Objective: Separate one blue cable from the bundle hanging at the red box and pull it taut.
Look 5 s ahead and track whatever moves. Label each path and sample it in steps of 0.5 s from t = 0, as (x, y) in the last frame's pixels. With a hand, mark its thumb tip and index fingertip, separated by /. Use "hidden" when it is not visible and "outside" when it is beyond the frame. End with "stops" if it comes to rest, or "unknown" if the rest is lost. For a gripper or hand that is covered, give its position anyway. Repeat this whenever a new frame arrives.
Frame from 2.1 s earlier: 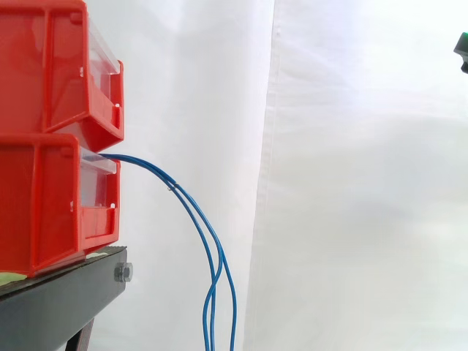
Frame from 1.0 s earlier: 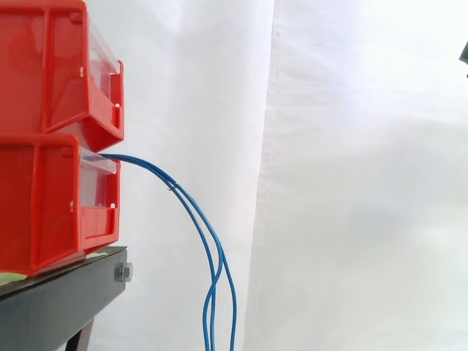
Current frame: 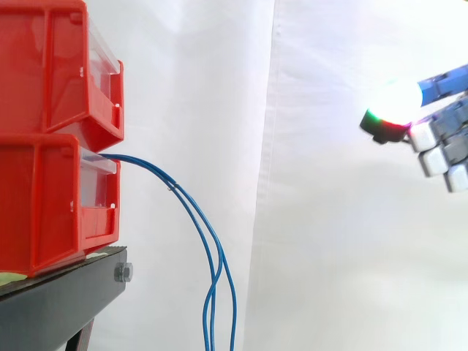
blue cable with a bent tip: (195, 222) (195, 222) (195, 222) (195, 222) (195, 222) (195, 222) (195, 222) (195, 222) (195, 222) (199, 220) (207, 217)
long blue cable: (206, 222) (206, 222) (206, 222) (206, 222) (206, 222) (206, 222) (206, 222) (206, 222) (206, 222) (211, 220) (218, 217)
five-fingered robot hand: (457, 0)/(382, 102) (422, 48)/(348, 134) (387, 97)/(318, 169) (352, 146)/(295, 209) (322, 155)/(263, 217) (291, 164)/(232, 226) (260, 173)/(200, 234) (233, 199)/(170, 267) (222, 181)/(159, 253) (219, 158)/(153, 233) (219, 153)/(156, 220)

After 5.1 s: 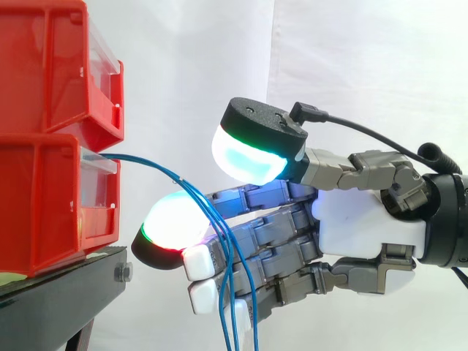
blue cable with a bent tip: (209, 216) (226, 209) (242, 202) stops
wavy blue cable: (214, 214) (230, 207) (247, 200) (250, 198) (248, 198) (245, 199) (244, 198) (243, 196) stops
long blue cable: (220, 216) (235, 209) (250, 202) (253, 201) stops
five-fingered robot hand: (219, 153)/(157, 217) (219, 143)/(169, 202) (219, 134)/(180, 186) (217, 148)/(184, 182) (216, 159)/(188, 183) (214, 163)/(193, 185) (214, 162)/(192, 185) (214, 161)/(190, 185) (218, 167)/(190, 185) (223, 174)/(190, 184) (228, 181)/(190, 184)

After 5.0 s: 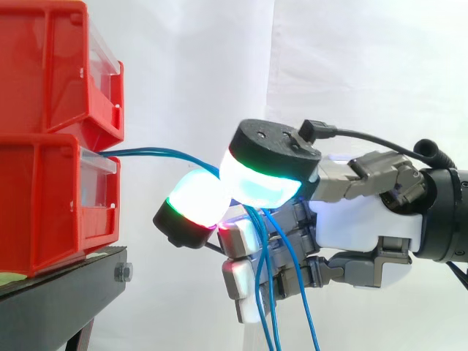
blue cable with a bent tip: (244, 202) (246, 200) (249, 203) (250, 205) (251, 204) (252, 203) (252, 205) (258, 205) (257, 205) (258, 204) (260, 203)
wavy blue cable: (240, 195) (244, 195) (246, 200) (248, 203) (250, 202) (250, 201) (248, 201) (255, 202) (253, 201) (237, 205) (212, 213)
long blue cable: (254, 200) (254, 200) (254, 205) (254, 208) (254, 206) (253, 206) (250, 208) (242, 218) stops
five-fingered robot hand: (228, 181)/(190, 184) (223, 152)/(191, 184) (220, 163)/(200, 193) (224, 173)/(207, 199) (226, 159)/(209, 197) (226, 159)/(212, 198) (228, 176)/(216, 201) (267, 219)/(230, 207) (248, 193)/(231, 206) (251, 196)/(231, 204) (270, 218)/(230, 200)

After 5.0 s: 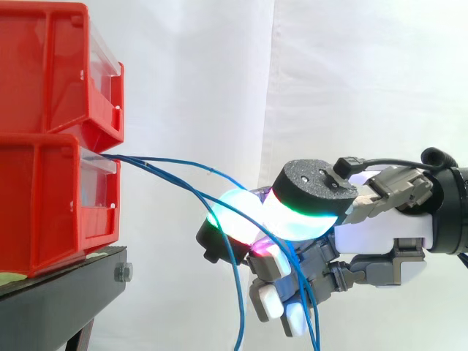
blue cable with a bent tip: (260, 203) (261, 205) (262, 203) (264, 199) (267, 199) (270, 198) (275, 195) (281, 185) (290, 178) (298, 175) (297, 175)
long blue cable: (244, 216) (254, 213) (255, 212) (248, 216) (251, 221) (253, 225) (257, 227) (263, 225) (271, 221) (280, 217) (280, 217)
five-fingered robot hand: (270, 218)/(230, 200) (243, 161)/(227, 201) (243, 155)/(226, 198) (245, 150)/(228, 193) (247, 149)/(229, 193) (248, 148)/(229, 193) (247, 146)/(229, 189) (243, 143)/(229, 180) (244, 135)/(233, 171) (248, 135)/(240, 167) (246, 141)/(241, 170)

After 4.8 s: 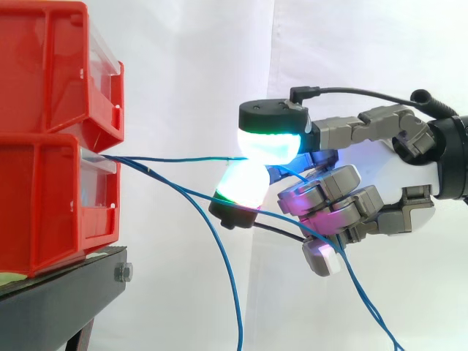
five-fingered robot hand: (246, 150)/(241, 170) (244, 127)/(240, 170) (246, 140)/(239, 171) (248, 149)/(239, 172) (249, 140)/(240, 173) (250, 132)/(241, 174) (252, 150)/(242, 175) (253, 153)/(244, 174) (250, 151)/(245, 176) (256, 157)/(249, 177) (250, 144)/(251, 175)

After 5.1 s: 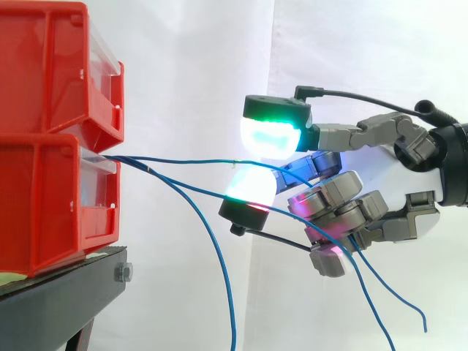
blue cable with a bent tip: (299, 178) (294, 175) (300, 179) (303, 181) (304, 181) (298, 171) (300, 179) (303, 182) (303, 185) (302, 190) (301, 190)
wavy blue cable: (203, 219) (203, 219) (203, 219) (203, 219) (202, 219) (198, 221) (184, 226) stops
long blue cable: (280, 211) (280, 211) (281, 211) (282, 211) (282, 211) (276, 211) (188, 232) (169, 237) stops
five-fingered robot hand: (248, 140)/(251, 175) (254, 150)/(251, 175) (254, 139)/(252, 175) (255, 154)/(257, 175) (255, 152)/(257, 174) (255, 146)/(257, 167) (263, 154)/(263, 175) (268, 154)/(265, 178) (272, 150)/(266, 181) (262, 157)/(269, 187) (262, 165)/(270, 189)

